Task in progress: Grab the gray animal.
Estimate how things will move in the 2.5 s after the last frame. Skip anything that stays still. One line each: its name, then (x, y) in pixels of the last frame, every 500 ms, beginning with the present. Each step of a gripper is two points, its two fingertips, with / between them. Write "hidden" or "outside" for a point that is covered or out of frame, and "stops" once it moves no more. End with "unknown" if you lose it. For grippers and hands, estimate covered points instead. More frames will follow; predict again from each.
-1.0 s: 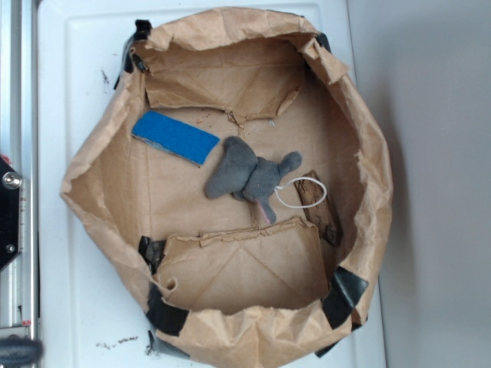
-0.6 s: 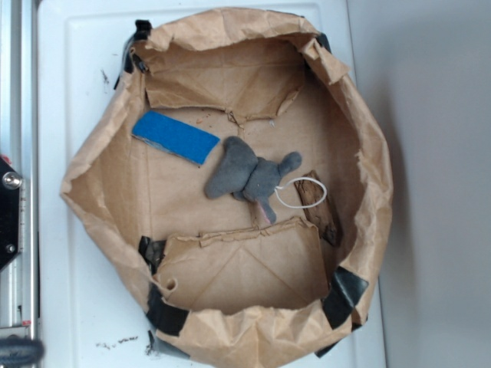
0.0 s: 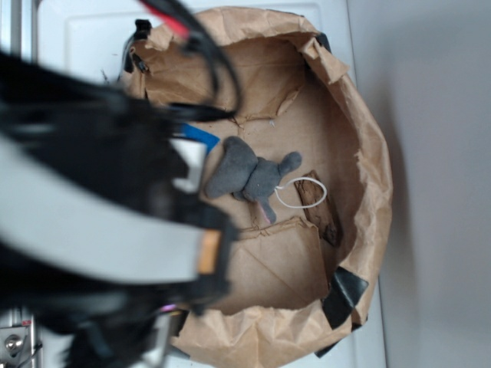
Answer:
gray plush animal: (249, 177) (249, 177) (249, 177) (249, 177) (252, 178) (262, 182)
black robot gripper: (192, 165)/(160, 326) (248, 141)/(199, 266) (270, 138)/(224, 249) (259, 135)/(236, 236) (259, 163)/(249, 213) (276, 169)/(265, 203)

